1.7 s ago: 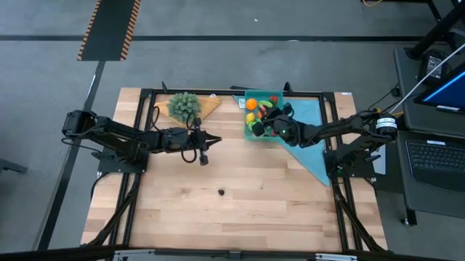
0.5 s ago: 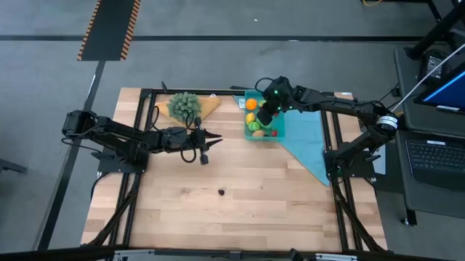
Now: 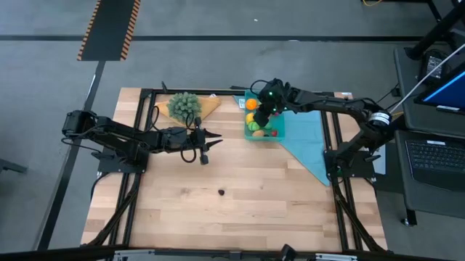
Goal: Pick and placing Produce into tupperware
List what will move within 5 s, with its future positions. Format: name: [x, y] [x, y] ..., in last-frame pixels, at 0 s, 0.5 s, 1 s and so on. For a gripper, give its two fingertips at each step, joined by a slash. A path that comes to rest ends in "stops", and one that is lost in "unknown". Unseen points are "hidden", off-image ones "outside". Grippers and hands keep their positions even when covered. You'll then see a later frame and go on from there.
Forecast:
pink toy fruit slice: [258, 108] hidden hidden hidden [251, 114] hidden [250, 114] stops
robot's left gripper: [222, 136]/[223, 140] [222, 136]/[223, 140] [222, 136]/[223, 139] [222, 137]/[222, 138] [222, 137]/[222, 138] [222, 137]/[222, 139] [218, 150]/[218, 154] [212, 170]/[211, 175] [210, 176]/[209, 180] [210, 177]/[210, 179] [213, 175]/[212, 183]
robot's right gripper: [257, 110]/[259, 108] [256, 111]/[258, 109] [253, 113]/[255, 110] [253, 113]/[256, 109] [251, 113]/[256, 107] [245, 112]/[249, 105] [252, 128]/[255, 118] [256, 158]/[256, 147] [256, 163]/[256, 152] [257, 168]/[256, 157] [258, 171]/[257, 160]

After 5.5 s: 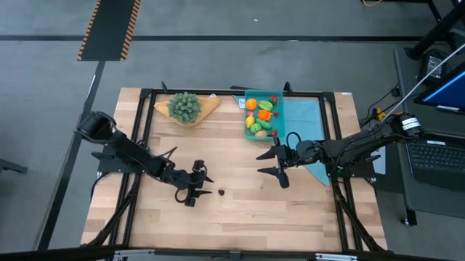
robot's left gripper: [214, 183]/[212, 192] [216, 186]/[214, 194] [222, 188]/[221, 196] [223, 187]/[222, 195] stops

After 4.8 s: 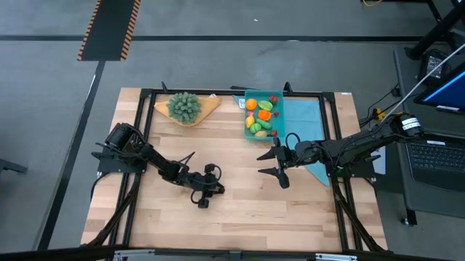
dark toy berry: [222, 190] [223, 190] [228, 175] [230, 160] [233, 153] [237, 149] [241, 144] stops
robot's left gripper: [224, 188]/[223, 193] [225, 189]/[224, 193] [230, 174]/[229, 178] [232, 156]/[232, 160] [240, 146]/[240, 150] [244, 142]/[244, 146] stops
robot's right gripper: [258, 171]/[257, 160] [258, 171]/[257, 160] [258, 169]/[257, 158] [256, 161]/[256, 152] [253, 149]/[255, 143] [247, 148]/[249, 142] [243, 145]/[246, 140] [243, 146]/[246, 141] [241, 145]/[243, 139] stops

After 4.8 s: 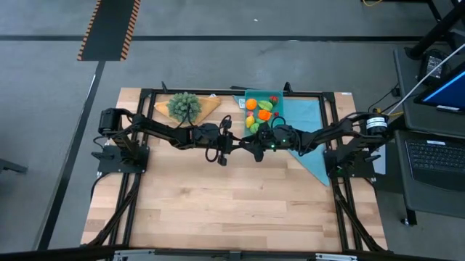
dark toy berry: [242, 144] [242, 144] [242, 144] [242, 144] [242, 141] [243, 136] [249, 130] [258, 121] [265, 117] stops
robot's left gripper: [244, 142]/[243, 145] [244, 142]/[243, 145] [243, 142]/[243, 145] [244, 142]/[243, 146] [243, 140]/[243, 146] [239, 134]/[239, 138] [235, 130]/[235, 133] [235, 136]/[235, 136] [236, 143]/[236, 144] stops
robot's right gripper: [239, 145]/[242, 140] [239, 145]/[241, 141] [240, 146]/[241, 143] [240, 146]/[241, 143] [240, 144]/[241, 142] [242, 138]/[243, 136] [248, 129]/[249, 127] [255, 120]/[256, 117] [263, 115]/[266, 112] [267, 119]/[269, 116] [264, 115]/[266, 112]

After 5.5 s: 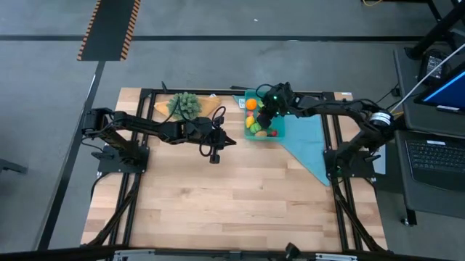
robot's left gripper: [236, 143]/[236, 143] [236, 143]/[236, 144] [236, 142]/[236, 144] [236, 143]/[236, 143] [236, 143]/[236, 144] [235, 140]/[235, 143] [228, 143]/[227, 147] [211, 129]/[211, 134] [186, 128]/[187, 134] [186, 133]/[187, 138] [188, 141]/[188, 145]
robot's right gripper: [260, 112]/[262, 109] [256, 113]/[258, 110] [256, 112]/[258, 109] [256, 114]/[258, 111] [255, 113]/[257, 109] [253, 111]/[257, 106] [252, 112]/[256, 107] [242, 127]/[244, 120] [234, 136]/[235, 128] [233, 140]/[233, 131] [255, 141]/[253, 132]

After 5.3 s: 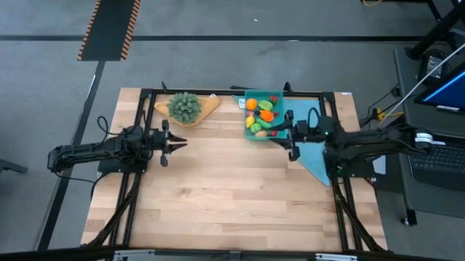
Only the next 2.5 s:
robot's right gripper: [269, 138]/[268, 129] [270, 139]/[269, 131] [290, 154]/[288, 144] [302, 166]/[298, 156] stops

